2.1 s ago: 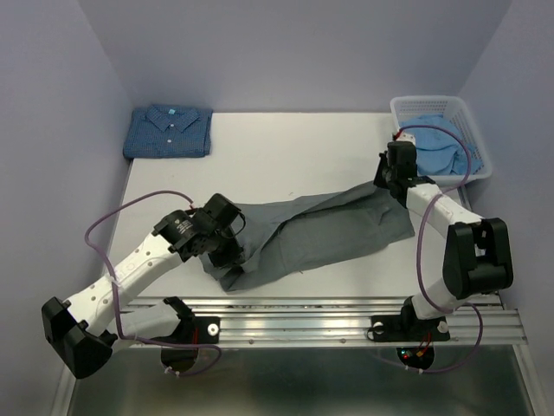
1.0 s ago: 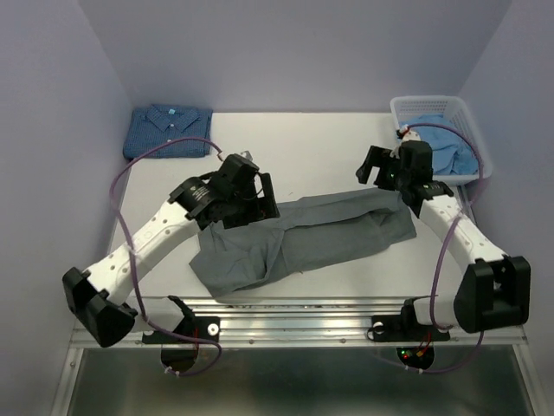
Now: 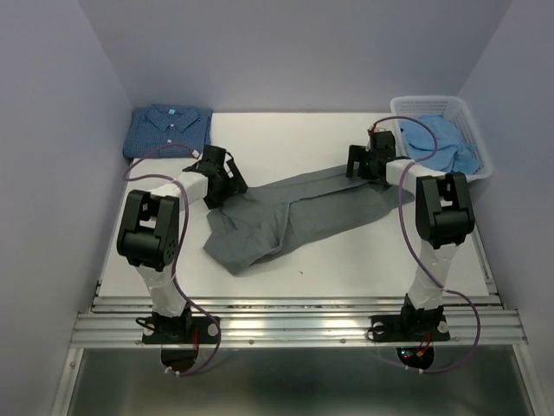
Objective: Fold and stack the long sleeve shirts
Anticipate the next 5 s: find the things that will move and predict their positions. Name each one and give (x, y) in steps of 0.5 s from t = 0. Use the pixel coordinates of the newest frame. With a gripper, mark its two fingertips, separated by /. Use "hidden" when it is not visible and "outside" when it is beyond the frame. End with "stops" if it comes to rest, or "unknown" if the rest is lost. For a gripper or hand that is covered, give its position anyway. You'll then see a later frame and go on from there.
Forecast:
gray long sleeve shirt: (299, 213) (289, 194) stops
robot's left gripper: (222, 204)/(245, 191) (209, 174)/(231, 162) (160, 171)/(183, 151) (123, 214)/(144, 189) (128, 212)/(150, 189) (131, 210)/(152, 187) (135, 207)/(156, 184) (144, 203)/(166, 183) (170, 197)/(191, 180) (194, 200)/(216, 184) (218, 193)/(240, 180)
robot's right gripper: (346, 174)/(370, 176) (337, 169)/(359, 172) (270, 183)/(289, 163) (191, 241)/(195, 212) (203, 242)/(204, 227) (194, 230)/(195, 228) (204, 187)/(206, 186) (275, 153)/(277, 153) (306, 137)/(309, 138) (314, 146)/(319, 147) (317, 167)/(338, 170)

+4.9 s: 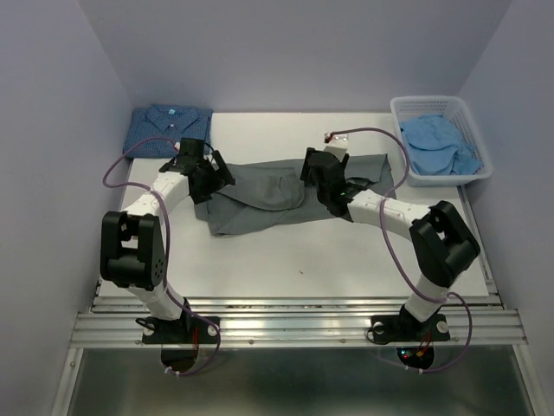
robot's left gripper: (212, 196)/(234, 183) (230, 191)/(252, 179) (230, 196)/(251, 184) (224, 193)/(245, 181) (223, 193)/(244, 181) (223, 193)/(244, 180) (220, 193)/(241, 181) (219, 191)/(241, 180) (218, 190)/(240, 178) (215, 172)/(239, 159) (238, 185)/(260, 175)
robot's right gripper: (309, 163)/(329, 166) (333, 151)/(348, 161) (318, 159)/(336, 164) (305, 177)/(321, 182) (302, 183)/(315, 184) (315, 180)/(318, 180) (338, 164)/(340, 163) (355, 147)/(359, 138) (356, 166)/(371, 143) (329, 131)/(351, 123) (326, 175)/(349, 176)

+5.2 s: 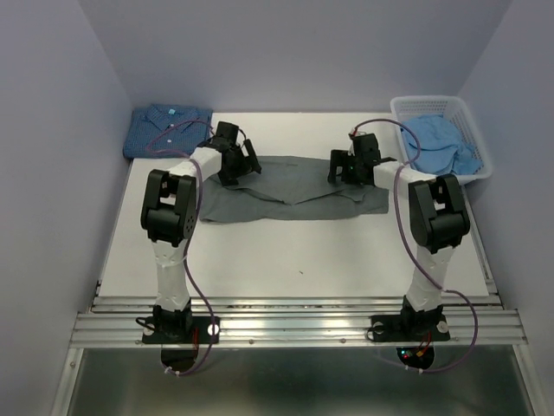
gray long sleeve shirt: (291, 188) (296, 205) (291, 216) (288, 213) (286, 211) (286, 211) (286, 211) (287, 209) (287, 192) (288, 173) (288, 170)
robot's left gripper: (238, 182)/(260, 172) (280, 149)/(299, 141) (304, 152)/(322, 140) (276, 140)/(291, 125) (270, 128)/(290, 116) (232, 222)/(255, 215) (241, 290)/(262, 280) (261, 290)/(261, 290) (271, 248)/(271, 248) (262, 184)/(262, 184) (265, 169)/(265, 169)
robot's right gripper: (330, 180)/(354, 181) (295, 257)/(316, 249) (269, 288)/(283, 274) (287, 292)/(305, 280) (297, 259)/(321, 255) (302, 288)/(326, 288) (293, 290)/(315, 293) (301, 291)/(309, 292) (302, 258)/(302, 258) (309, 180)/(309, 180) (308, 175)/(309, 175)

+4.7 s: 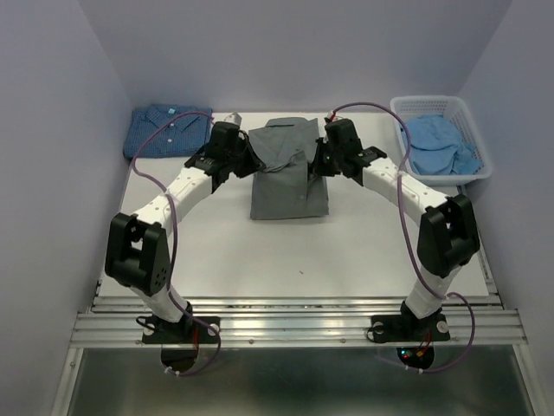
gray long sleeve shirt: (288, 169) (287, 171) (287, 171) (288, 172) (279, 201) (275, 211) (274, 211) (276, 205) (280, 194) (264, 205) (265, 200)
robot's left gripper: (263, 166)/(263, 166) (251, 179)/(271, 170) (247, 181)/(270, 170) (251, 227)/(273, 215) (243, 250)/(260, 232) (230, 266)/(247, 244) (233, 267)/(247, 250) (243, 249)/(243, 249) (248, 212)/(248, 212) (249, 208)/(249, 208) (249, 204)/(249, 204)
robot's right gripper: (311, 169)/(311, 169) (302, 180)/(314, 181) (298, 184)/(321, 184) (283, 189)/(302, 185) (261, 219)/(280, 225) (257, 208)/(276, 220) (267, 192)/(288, 202) (284, 196)/(307, 192) (265, 212)/(265, 212) (255, 236)/(255, 236) (289, 186)/(290, 186)

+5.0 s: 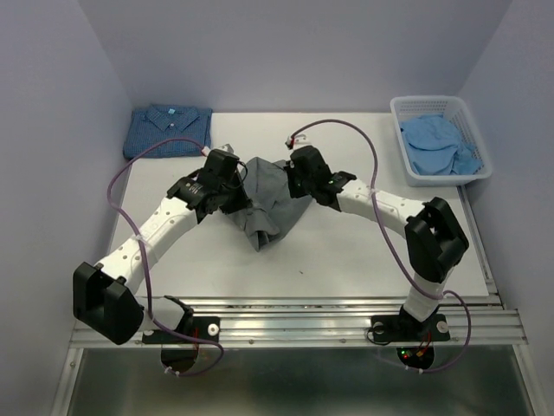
gray long sleeve shirt: (265, 200) (268, 194) (272, 191) (277, 191) (279, 190) (280, 188) (285, 189) (301, 196) (305, 197) (306, 197) (301, 199)
robot's left gripper: (249, 204)/(249, 204) (263, 192)/(263, 192) (290, 176)/(290, 176) (304, 172)/(304, 172) (304, 160)/(326, 154) (251, 153)/(273, 143) (257, 186)/(278, 177) (259, 212)/(282, 202) (210, 209)/(231, 192) (222, 222)/(240, 205) (260, 226)/(275, 210)
robot's right gripper: (289, 186)/(290, 186) (309, 196)/(309, 196) (306, 197)/(306, 197) (308, 196)/(308, 196) (305, 164)/(331, 160) (282, 193)/(302, 191) (295, 183)/(315, 180) (307, 182)/(325, 173) (262, 228)/(280, 208) (283, 228)/(285, 225) (277, 221)/(278, 220)

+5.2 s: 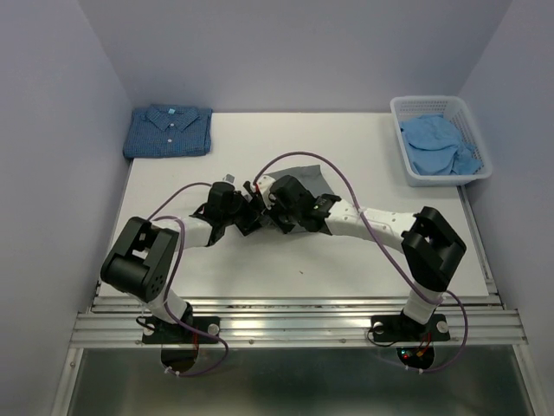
gray long sleeve shirt: (299, 200) (292, 201) (254, 182) (215, 166) (209, 163) (269, 191) (270, 193) (267, 193) stops
robot's left gripper: (264, 222)/(278, 205) (277, 212)/(282, 205) (261, 179)/(261, 179) (198, 169)/(199, 169) (207, 165)/(208, 165) (286, 188)/(311, 198) (299, 156)/(325, 161) (251, 176)/(274, 172) (235, 191)/(255, 183) (217, 173)/(241, 168) (221, 190)/(244, 187)
robot's right gripper: (273, 223)/(274, 222) (270, 228)/(271, 227) (269, 219)/(291, 200) (304, 198)/(334, 186) (308, 199)/(338, 187) (309, 198)/(340, 186) (314, 201)/(342, 186) (298, 195)/(323, 188) (273, 200)/(292, 192) (277, 190)/(296, 178) (292, 195)/(312, 181)

